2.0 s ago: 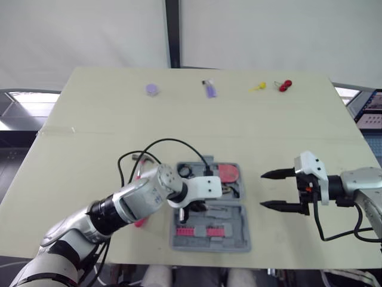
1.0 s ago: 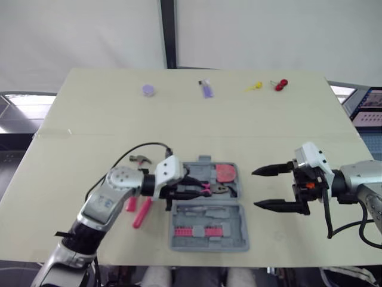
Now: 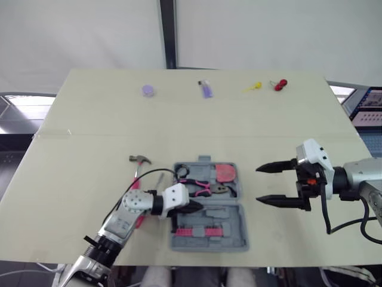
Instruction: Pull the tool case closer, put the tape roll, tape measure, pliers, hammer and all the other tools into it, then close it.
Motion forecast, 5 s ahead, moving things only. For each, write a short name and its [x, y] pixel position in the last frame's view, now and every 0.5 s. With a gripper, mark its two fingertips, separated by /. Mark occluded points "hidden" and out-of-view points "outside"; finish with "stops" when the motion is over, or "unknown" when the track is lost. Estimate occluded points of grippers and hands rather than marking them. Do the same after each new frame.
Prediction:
left gripper: [203, 206]/[203, 208] [205, 206]/[205, 209] [206, 209]/[206, 211] [181, 163]/[191, 187] [106, 157]/[128, 168] [43, 182]/[72, 181] [84, 177]/[109, 182] [121, 172]/[145, 173] [129, 171]/[149, 171] [130, 170]/[147, 170] [132, 170]/[145, 169]
right gripper: [255, 170]/[255, 199] [257, 169]/[257, 197] [258, 169]/[258, 197] [267, 161]/[263, 186] [291, 161]/[279, 177] [318, 164]/[299, 172] [283, 149]/[270, 164] [243, 138]/[238, 163] [235, 136]/[231, 162] stops

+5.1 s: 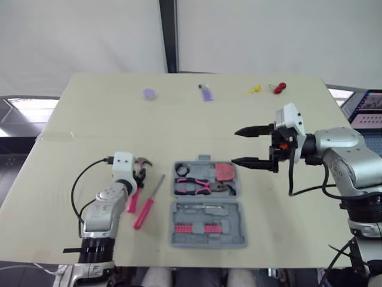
pink-handled hammer: [137, 185] [134, 182] [142, 178] [165, 185] [184, 201] [195, 209] [199, 212] [203, 214] [207, 216] stops
left gripper: [133, 170]/[144, 169] [133, 168]/[139, 169] [154, 167]/[158, 169] [188, 180]/[189, 184] [207, 198]/[207, 203] [217, 209]/[216, 214] [221, 213]/[220, 217] [224, 214]/[224, 219] [228, 216]/[227, 221] [229, 216]/[228, 221] [229, 213]/[229, 223]
right gripper: [234, 133]/[231, 160] [232, 135]/[229, 162] [233, 149]/[233, 177] [241, 166]/[243, 195] [250, 179]/[251, 209] [256, 185]/[258, 215] [260, 186]/[262, 216] [263, 186]/[265, 217] [266, 187]/[268, 217] stops

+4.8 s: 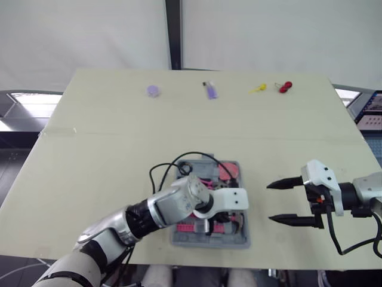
black tape roll: [184, 169] [184, 167] [184, 167] [184, 167] [184, 169] [184, 170] [184, 171] [183, 171] [181, 170] [179, 171] [176, 171]
pink tape measure: [227, 171] [227, 169] [227, 169] [227, 169] [227, 170] [226, 172] [226, 173] [225, 172] [224, 171] [221, 171] [218, 169]
left gripper: [229, 216]/[229, 221] [229, 207]/[230, 226] [235, 206]/[236, 221] [218, 209]/[218, 212] [214, 211]/[214, 214] [210, 213]/[210, 216] [207, 215]/[207, 218] [204, 196]/[206, 212] [122, 176]/[138, 190] [47, 181]/[73, 185] [90, 176]/[113, 187]
right gripper: [266, 187]/[269, 218] [266, 188]/[269, 218] [266, 188]/[269, 218] [264, 183]/[266, 214] [264, 183]/[266, 213] [264, 182]/[265, 212] [263, 182]/[264, 212] [264, 178]/[263, 205] [293, 168]/[281, 185] [325, 164]/[304, 174] [296, 157]/[282, 173]

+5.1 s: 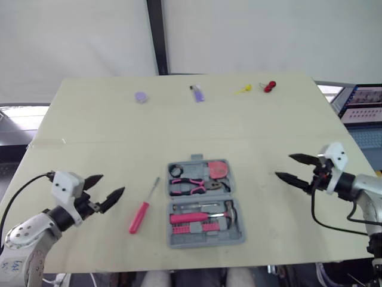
pink-handled screwdriver: [144, 207] [147, 205] [147, 204] [147, 204] [143, 202] [144, 178] [185, 198] [196, 229] [200, 235] [203, 234] [205, 238]
pink tape measure: [218, 169] [222, 170] [222, 170] [222, 170] [222, 170] [222, 170] [222, 170] [225, 169] stops
left gripper: [103, 175]/[125, 187] [130, 197]/[152, 208] [135, 201]/[156, 211] [137, 203]/[157, 212] [139, 203]/[146, 206] [142, 177]/[148, 183] [175, 195]/[178, 205] [187, 223]/[188, 236] [191, 229]/[192, 243] [196, 228]/[198, 241] [198, 231]/[200, 244]
right gripper: [288, 155]/[275, 173] [231, 152]/[233, 182] [225, 148]/[228, 179] [224, 146]/[227, 178] [224, 147]/[227, 178] [233, 148]/[236, 178] [245, 161]/[248, 190] [255, 181]/[260, 213] [258, 187]/[264, 219] [255, 185]/[260, 218] [254, 190]/[258, 223]

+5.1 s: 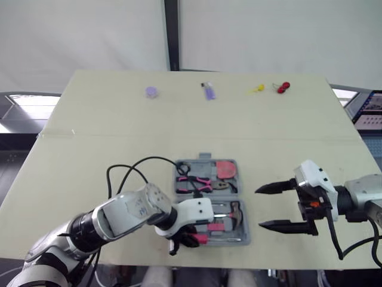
left gripper: [198, 232]/[200, 245] [199, 230]/[200, 243] [201, 230]/[203, 243] [203, 229]/[204, 242] [204, 226]/[206, 245] [204, 223]/[207, 245] [205, 222]/[205, 226] [209, 230]/[209, 233] [205, 232]/[205, 235] [199, 228]/[200, 232] [163, 205]/[171, 211]
right gripper: [254, 192]/[258, 224] [263, 198]/[269, 231] [264, 201]/[272, 234] [265, 200]/[273, 234] [266, 200]/[273, 234] [265, 198]/[272, 232] [262, 191]/[268, 225] [262, 187]/[267, 221] [262, 187]/[268, 221] [265, 187]/[269, 218] [275, 179]/[272, 204]

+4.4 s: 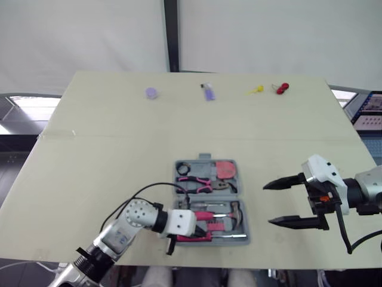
grey tool case: [209, 203] [208, 203] [207, 203] [205, 203] [205, 203] [205, 203] [207, 202] [207, 204] [203, 215] [203, 219] [203, 219]
clear tester screwdriver: [202, 204] [201, 205] [200, 205] [198, 206] [198, 206] [198, 206] [200, 205] [199, 207] [195, 218] [195, 222] [195, 222]
pink-handled hammer: [209, 215] [208, 216] [207, 216] [205, 216] [205, 216] [205, 216] [207, 216] [206, 218] [202, 230] [202, 234] [202, 234]
pink-handled screwdriver: [211, 236] [210, 237] [208, 237] [207, 237] [207, 237] [207, 237] [208, 236] [208, 239] [203, 252] [203, 258] [203, 258]
black tape roll: [183, 169] [181, 169] [180, 169] [178, 170] [178, 170] [178, 170] [180, 169] [180, 170] [176, 179] stops
pink tape measure: [226, 169] [224, 169] [222, 170] [221, 170] [221, 170] [221, 170] [222, 169] [223, 171] [220, 180] [221, 184] [221, 184]
pink and black pliers: [202, 185] [200, 185] [199, 186] [198, 186] [198, 186] [198, 186] [199, 185] [199, 187] [195, 197] [195, 200] [195, 200]
left gripper: [206, 233]/[206, 236] [170, 210]/[177, 215] [135, 187]/[148, 195] [99, 164]/[119, 175] [108, 169]/[126, 180] [144, 184]/[152, 190] [172, 194]/[172, 196] [175, 198]/[176, 200] [168, 210]/[168, 213] [168, 214]/[168, 216] [168, 214]/[168, 216]
right gripper: [263, 188]/[268, 221] [273, 180]/[272, 206] [283, 172]/[275, 192] [294, 164]/[279, 177] [292, 169]/[277, 183] [263, 185]/[257, 191] [239, 194]/[239, 196] [234, 196]/[234, 198] [232, 208]/[232, 210] [232, 213]/[232, 215] [232, 212]/[232, 214]

